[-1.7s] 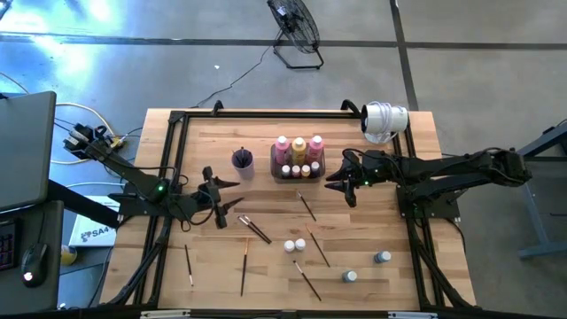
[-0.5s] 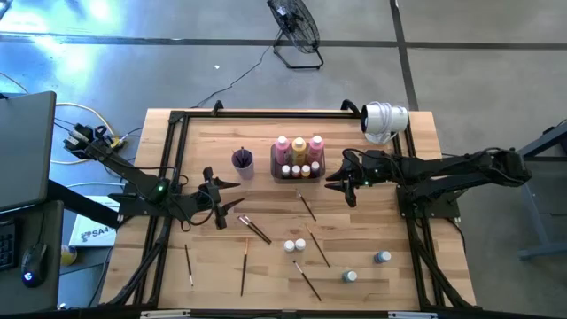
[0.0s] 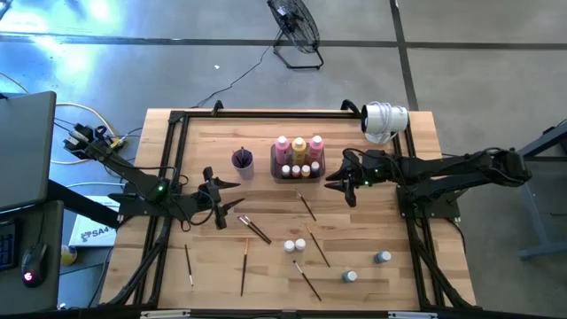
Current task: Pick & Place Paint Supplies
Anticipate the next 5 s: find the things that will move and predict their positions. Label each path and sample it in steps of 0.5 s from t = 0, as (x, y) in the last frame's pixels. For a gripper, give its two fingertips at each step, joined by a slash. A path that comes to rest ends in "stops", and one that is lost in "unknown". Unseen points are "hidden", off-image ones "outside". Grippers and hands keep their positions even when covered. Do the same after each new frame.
robot's right gripper: (324, 185)/(324, 180) (324, 184)/(324, 180) (320, 194)/(319, 189) (313, 222)/(312, 216) (310, 239)/(307, 229) (305, 246)/(301, 231) (303, 250)/(299, 235) (301, 250)/(297, 235) (299, 252)/(295, 238) stops

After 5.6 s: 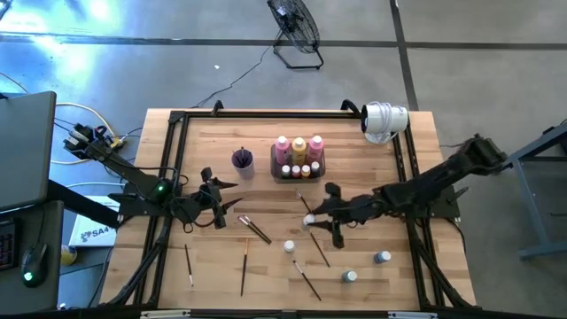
small white-capped paint bottle: (308, 222) (314, 184) (313, 159) (309, 155) (307, 156) (306, 160) stops
robot's right gripper: (307, 224)/(307, 217) (314, 180)/(316, 173) (310, 158)/(313, 152) (306, 152)/(310, 147) (303, 154)/(307, 149) (303, 158)/(306, 153) (301, 162)/(305, 156) (299, 163)/(305, 154) (309, 183)/(310, 174) (319, 210)/(317, 203) (310, 213)/(309, 206)

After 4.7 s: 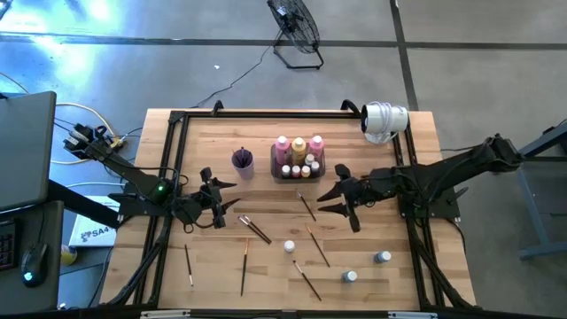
robot's right gripper: (318, 209)/(317, 202) (307, 216)/(305, 208) (304, 227)/(302, 213) (296, 240)/(294, 226) (298, 246)/(296, 233) (292, 251)/(291, 237) stops

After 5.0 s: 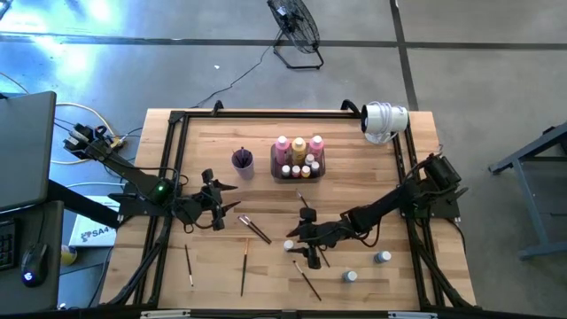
small white-capped paint bottle: (289, 245) (289, 244) (289, 242) (289, 233) (293, 191) (296, 163) (298, 158) (298, 158) (298, 159) stops
robot's right gripper: (288, 251)/(286, 239) (288, 250)/(287, 243) (287, 250)/(286, 243) (289, 239)/(288, 232) (291, 195)/(292, 188) (293, 161)/(296, 155) (297, 158)/(300, 153) (294, 157)/(298, 152) (295, 157)/(299, 152) (296, 161)/(299, 156) (295, 164)/(299, 158)

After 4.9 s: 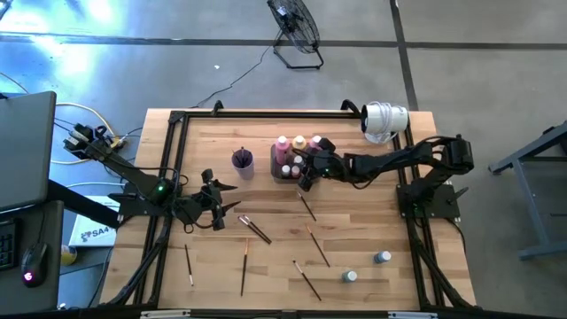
robot's right gripper: (295, 163)/(298, 158) (295, 164)/(299, 156) (300, 169)/(303, 161) (315, 206)/(315, 203) (316, 208)/(316, 208) (323, 207)/(323, 207) (339, 206)/(339, 205) (341, 215)/(341, 215) (333, 221)/(333, 221) (341, 238)/(341, 237) (354, 256)/(354, 255)

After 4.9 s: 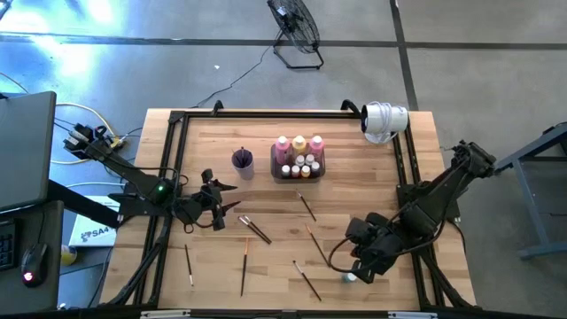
robot's right gripper: (353, 253)/(353, 253) (351, 251)/(351, 251) (349, 250)/(350, 250) (349, 266)/(353, 256) (350, 278)/(354, 266) (349, 281)/(353, 269) (353, 280)/(356, 268) (351, 281)/(355, 269) stops

